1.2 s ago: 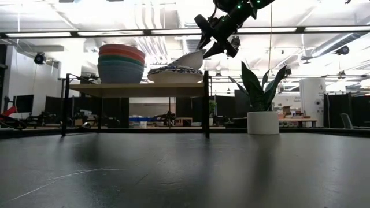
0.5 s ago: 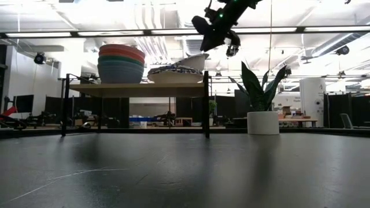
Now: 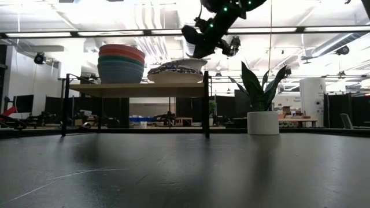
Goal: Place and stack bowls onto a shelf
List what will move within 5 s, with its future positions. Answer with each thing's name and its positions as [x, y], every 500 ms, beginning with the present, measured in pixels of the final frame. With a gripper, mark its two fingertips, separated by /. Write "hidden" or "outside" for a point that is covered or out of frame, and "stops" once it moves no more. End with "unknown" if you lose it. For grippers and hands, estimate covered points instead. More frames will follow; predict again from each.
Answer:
left gripper: outside outside outside [92, 12]/[88, 10] [84, 10]/[80, 8] [80, 17]/[77, 15] [83, 32]/[80, 30] [84, 43]/[82, 41] [84, 48]/[82, 46] stops
right gripper: [193, 56]/[198, 58] [191, 60]/[197, 63] [184, 43]/[187, 46] [217, 46]/[219, 49] [250, 48]/[251, 51] [270, 51]/[271, 53] [283, 40]/[284, 42] [290, 39]/[290, 41] [290, 49]/[290, 52] stops

